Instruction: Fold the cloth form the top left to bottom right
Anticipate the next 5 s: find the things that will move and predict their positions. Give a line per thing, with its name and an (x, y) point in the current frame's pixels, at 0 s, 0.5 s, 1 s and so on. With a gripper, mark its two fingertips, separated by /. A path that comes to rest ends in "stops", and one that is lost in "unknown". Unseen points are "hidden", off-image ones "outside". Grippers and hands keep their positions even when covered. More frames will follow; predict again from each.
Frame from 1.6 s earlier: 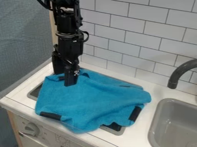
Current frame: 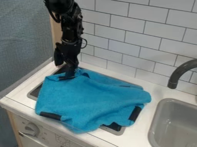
blue cloth: (89, 99) (89, 99) (89, 99) (89, 99) (89, 99) (87, 99) (84, 97) (83, 96) (88, 100) (94, 105) (94, 106)
black robot gripper: (58, 65)/(69, 77) (56, 69)/(67, 81) (56, 70)/(66, 82) (58, 72)/(65, 80) (61, 76)/(64, 79) (58, 76)/(61, 79) (54, 68)/(57, 71) (56, 64)/(59, 67) (68, 74)/(71, 76) (89, 88)/(92, 91) (93, 100)/(96, 103)

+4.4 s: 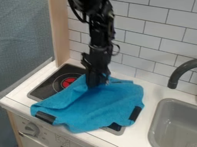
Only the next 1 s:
black robot gripper: (88, 86)/(91, 88) (92, 98)/(95, 101) (91, 95)/(100, 108)

